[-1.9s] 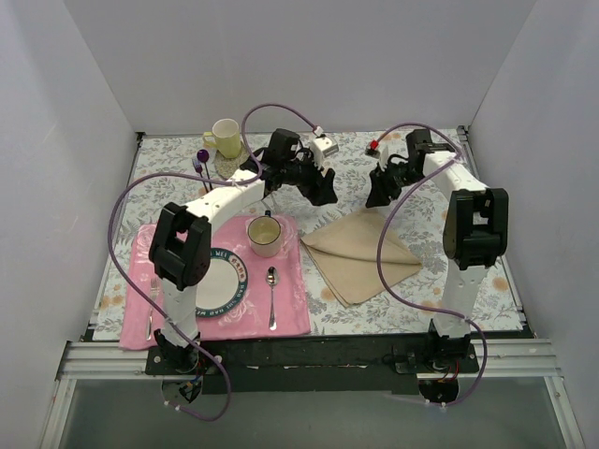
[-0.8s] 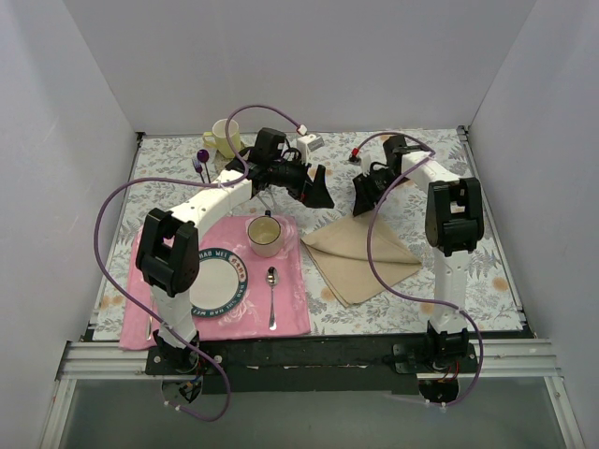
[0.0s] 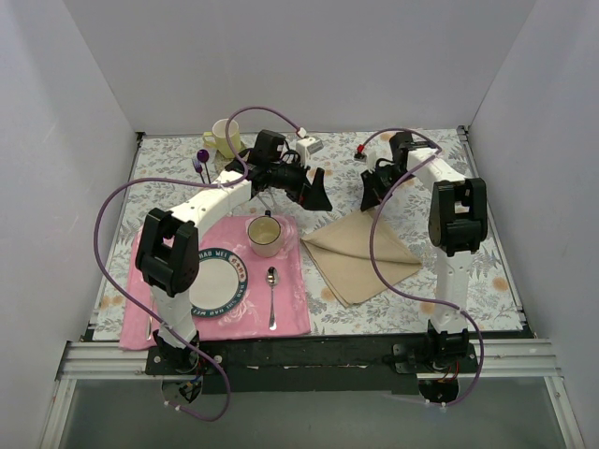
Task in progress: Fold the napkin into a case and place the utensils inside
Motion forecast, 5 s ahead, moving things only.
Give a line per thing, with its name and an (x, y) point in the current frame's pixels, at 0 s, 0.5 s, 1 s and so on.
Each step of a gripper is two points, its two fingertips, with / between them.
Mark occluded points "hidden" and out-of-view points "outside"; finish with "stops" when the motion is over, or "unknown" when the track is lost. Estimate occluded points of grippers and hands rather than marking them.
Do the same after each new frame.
robot's left gripper: (316, 196)/(332, 208) (320, 208)/(335, 216) (331, 226)/(338, 226) (335, 235)/(341, 232) (330, 248)/(335, 246) (330, 249)/(335, 247) (330, 250)/(331, 249) (330, 250)/(331, 250) (329, 250)/(331, 250) (334, 246)/(335, 246) (335, 229)/(338, 230)
robot's right gripper: (362, 209)/(362, 209) (367, 204)/(367, 204) (367, 201)/(367, 201) (367, 201)/(367, 201) (365, 200)/(367, 198) (352, 217)/(359, 216) (347, 252)/(353, 255) (369, 256)/(373, 261) (387, 261)/(390, 268) (391, 253)/(393, 256) (385, 225)/(388, 224)

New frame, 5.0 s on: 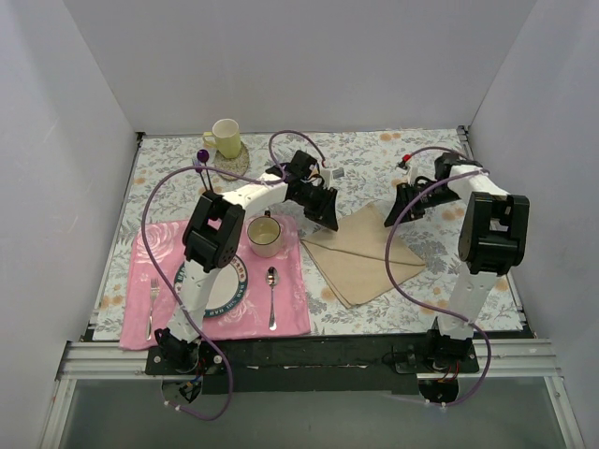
robot's left gripper: (335, 229)/(338, 230) (337, 207)/(345, 211) (351, 216)/(359, 221) (360, 223)/(364, 225) (363, 227)/(364, 228) (363, 227)/(364, 228) (361, 224)/(366, 230) (322, 218)/(329, 227) (316, 231)/(319, 235) stops
robot's right gripper: (385, 225)/(388, 224) (383, 257)/(385, 257) (383, 244)/(389, 244) (384, 213)/(398, 213) (378, 213)/(389, 214) (373, 218)/(379, 219) (375, 227)/(375, 227) (379, 217)/(379, 217) stops

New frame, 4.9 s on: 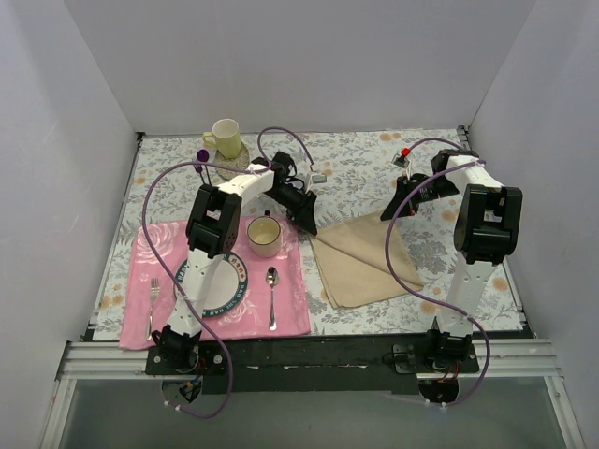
beige cloth napkin: (365, 259) (366, 258) (369, 258) (370, 220) (372, 175) (361, 215) (364, 238) (363, 250) (362, 251) (361, 242) (360, 239)
robot's left gripper: (315, 232)/(318, 235) (314, 235)/(316, 237) (317, 235)/(318, 236) (321, 204)/(322, 206) (325, 133)/(326, 135) (319, 238)/(319, 240) (327, 251)/(327, 253) (327, 251)/(327, 270) (338, 249)/(344, 260) (331, 250)/(335, 254) (362, 237)/(367, 253)
robot's right gripper: (381, 218)/(381, 218) (381, 215)/(381, 215) (381, 215)/(381, 215) (393, 194)/(393, 194) (405, 136)/(405, 136) (386, 237)/(386, 237) (386, 274)/(386, 274) (401, 274)/(398, 252) (398, 267)/(400, 263) (393, 243)/(395, 241) (417, 245)/(420, 246)

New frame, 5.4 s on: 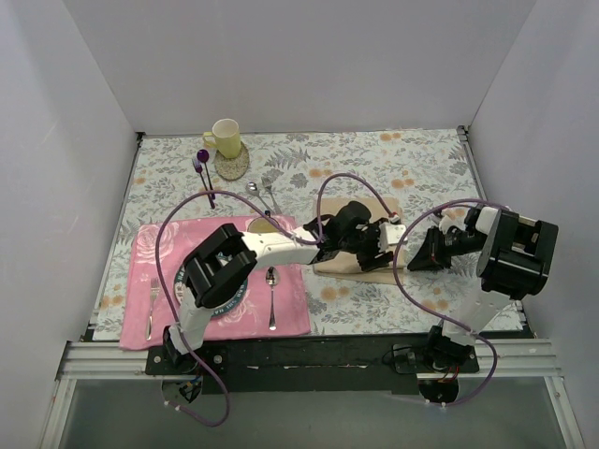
robot's left gripper: (386, 246)/(389, 265) (391, 254)/(393, 269) (394, 264)/(394, 266) (393, 261)/(393, 264) (391, 265)/(391, 267) (392, 271)/(392, 274) (365, 249)/(369, 265) (327, 223)/(337, 239) (323, 224)/(334, 239) stops
robot's right gripper: (409, 267)/(410, 268) (403, 272)/(404, 273) (402, 271)/(402, 272) (402, 271)/(402, 271) (402, 271)/(402, 271) (403, 269)/(404, 269) (417, 236)/(422, 239) (396, 204)/(404, 206) (396, 210)/(404, 212) (397, 212)/(397, 212) (406, 210)/(406, 210)

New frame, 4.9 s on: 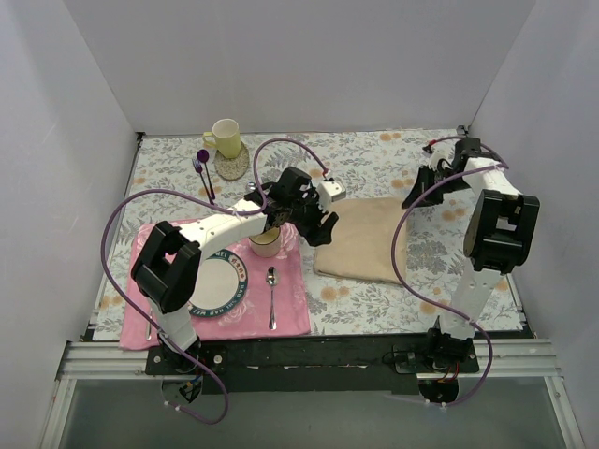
robot's left gripper: (320, 225)/(331, 241) (324, 232)/(332, 246) (327, 251)/(330, 258) (330, 256)/(334, 264) (324, 265)/(328, 270) (330, 248)/(334, 256) (328, 257)/(332, 264) (333, 236)/(345, 259) (343, 181)/(359, 184) (345, 223)/(358, 210) (336, 226)/(350, 212)
robot's right gripper: (403, 206)/(403, 206) (406, 220)/(406, 220) (404, 207)/(412, 208) (391, 244)/(393, 245) (394, 262)/(396, 263) (402, 222)/(404, 222) (397, 231)/(399, 231) (394, 183)/(410, 175) (381, 196)/(391, 203) (369, 222)/(378, 234) (373, 226)/(379, 237)

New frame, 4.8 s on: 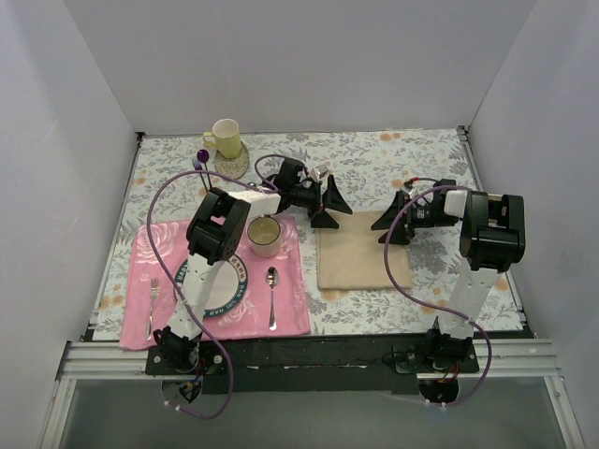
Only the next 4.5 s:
robot's left gripper: (337, 227)/(352, 212) (335, 227)/(349, 215) (335, 227)/(349, 215) (328, 208)/(346, 207) (314, 196)/(329, 204) (309, 197)/(326, 205) (302, 194)/(319, 201) (301, 193)/(319, 199) (299, 199)/(317, 205) (299, 198)/(317, 205)
robot's right gripper: (371, 227)/(378, 239) (373, 251)/(376, 266) (380, 250)/(383, 263) (385, 203)/(390, 207) (394, 195)/(405, 197) (388, 204)/(396, 206) (389, 208)/(390, 208) (385, 210)/(385, 210) (386, 220)/(386, 220) (390, 205)/(400, 198)

